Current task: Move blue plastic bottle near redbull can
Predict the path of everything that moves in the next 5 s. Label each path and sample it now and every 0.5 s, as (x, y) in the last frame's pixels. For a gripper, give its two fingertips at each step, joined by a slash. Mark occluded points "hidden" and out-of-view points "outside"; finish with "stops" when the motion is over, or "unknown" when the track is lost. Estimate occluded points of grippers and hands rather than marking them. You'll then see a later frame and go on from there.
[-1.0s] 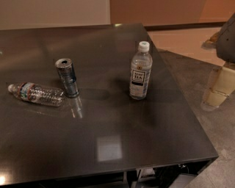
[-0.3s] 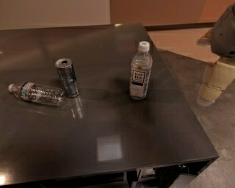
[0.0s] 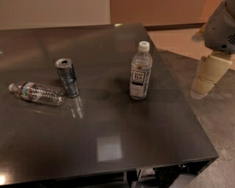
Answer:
clear tea bottle with white cap: (141, 72) (141, 72) (141, 72) (141, 72) (140, 72) (139, 71) (134, 67) (122, 61) (106, 58) (96, 61) (90, 64)
robot gripper: (196, 96)/(193, 39) (178, 92)/(178, 39) (163, 91)/(164, 42) (151, 90)/(154, 48) (144, 82)/(148, 55) (138, 75)/(143, 59) (134, 70)/(138, 55) (121, 64)/(126, 48) (106, 61)/(110, 45) (96, 64)/(99, 49) (90, 67)/(93, 52)

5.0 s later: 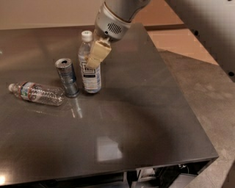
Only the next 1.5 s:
clear tea bottle with white cap: (90, 64) (88, 68) (87, 70) (88, 71)
robot gripper: (90, 67)/(93, 52) (88, 70)/(91, 55) (87, 73)/(90, 57) (88, 74)/(90, 59)

